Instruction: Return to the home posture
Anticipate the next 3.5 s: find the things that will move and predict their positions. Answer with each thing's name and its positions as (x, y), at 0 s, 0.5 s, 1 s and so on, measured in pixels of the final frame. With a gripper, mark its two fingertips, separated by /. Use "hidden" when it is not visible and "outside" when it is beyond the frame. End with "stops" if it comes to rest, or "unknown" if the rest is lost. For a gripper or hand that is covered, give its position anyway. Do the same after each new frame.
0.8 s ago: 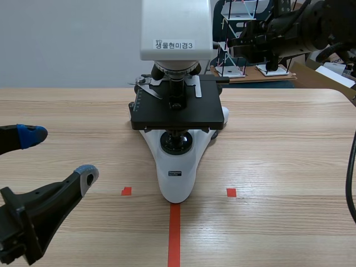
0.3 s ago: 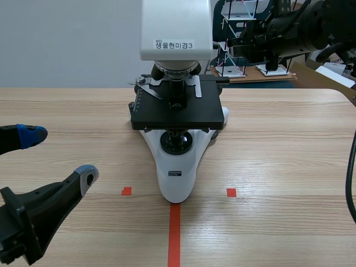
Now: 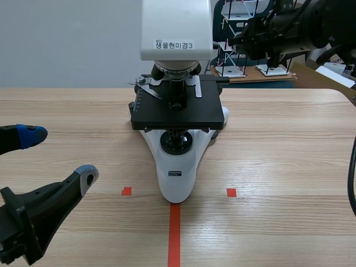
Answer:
robot's right gripper: (237, 44)/(237, 44) (235, 84)/(268, 68) (264, 148)/(308, 113) (264, 187)/(309, 141) (264, 179)/(310, 131) stops

